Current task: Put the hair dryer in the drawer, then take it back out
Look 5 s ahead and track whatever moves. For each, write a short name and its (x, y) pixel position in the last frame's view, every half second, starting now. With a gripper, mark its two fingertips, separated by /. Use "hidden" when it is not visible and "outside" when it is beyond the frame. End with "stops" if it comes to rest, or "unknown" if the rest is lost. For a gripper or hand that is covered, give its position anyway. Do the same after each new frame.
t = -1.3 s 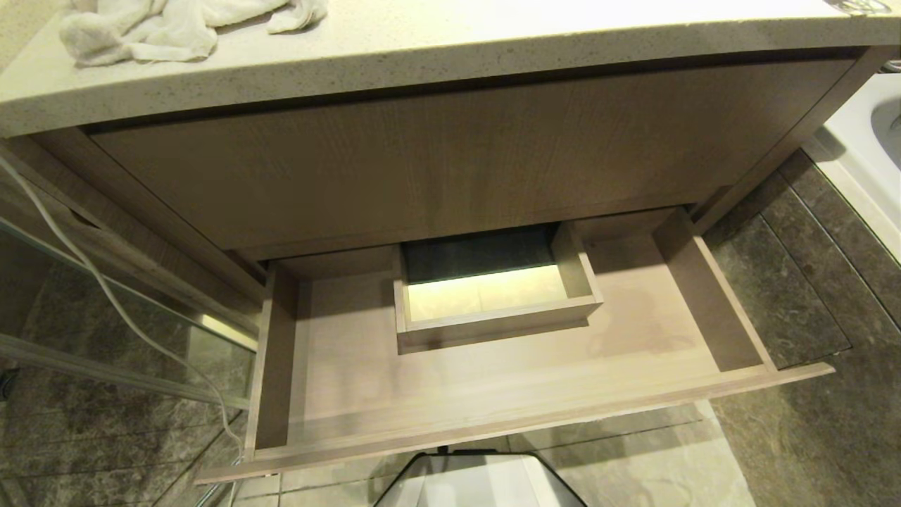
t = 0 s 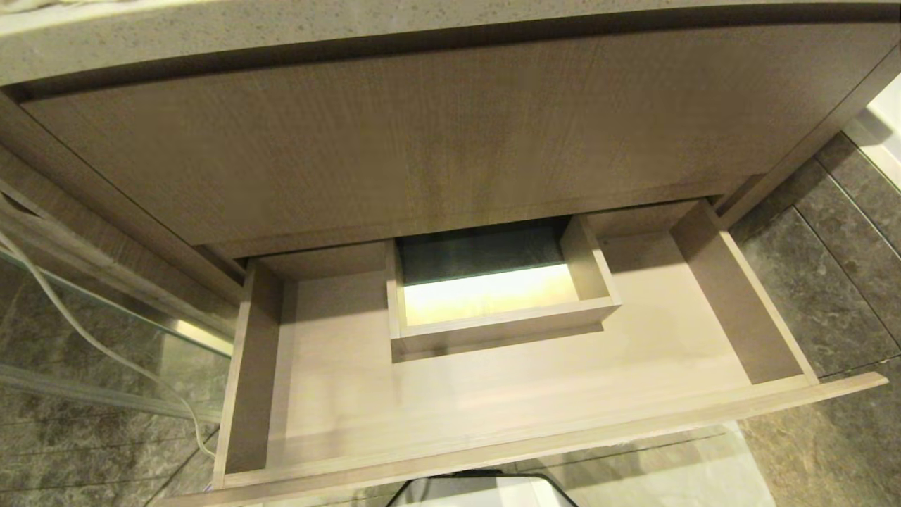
robot's right gripper: outside outside outside outside outside outside outside outside outside outside (851, 481)/(853, 481)

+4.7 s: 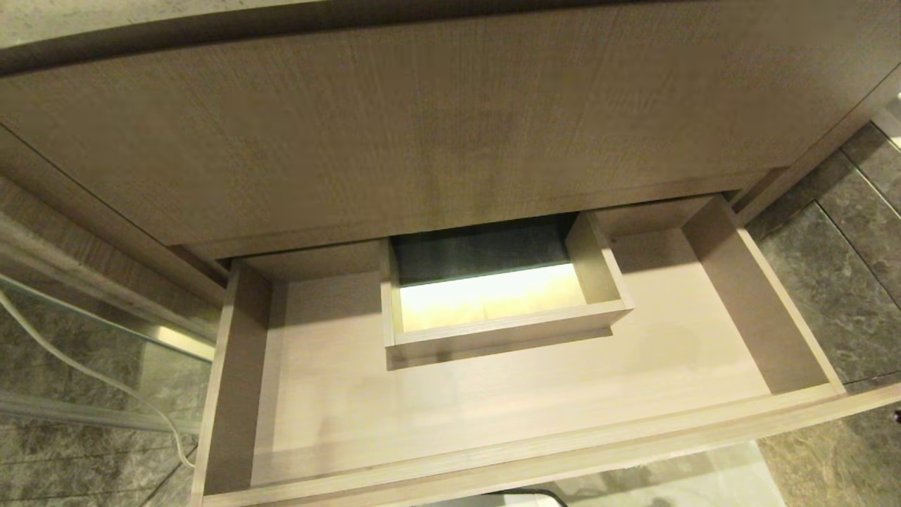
light wooden drawer: (503, 365) (503, 365) (503, 365) (496, 340) (488, 307) (480, 275) (478, 263) (476, 251) stops
robot's right gripper: outside (835, 458)/(837, 457) (822, 447)/(823, 446) (814, 424)/(816, 423) (804, 366)/(806, 365) (792, 228)/(794, 228) (811, 238)/(813, 238) (894, 336)/(896, 337) outside outside outside

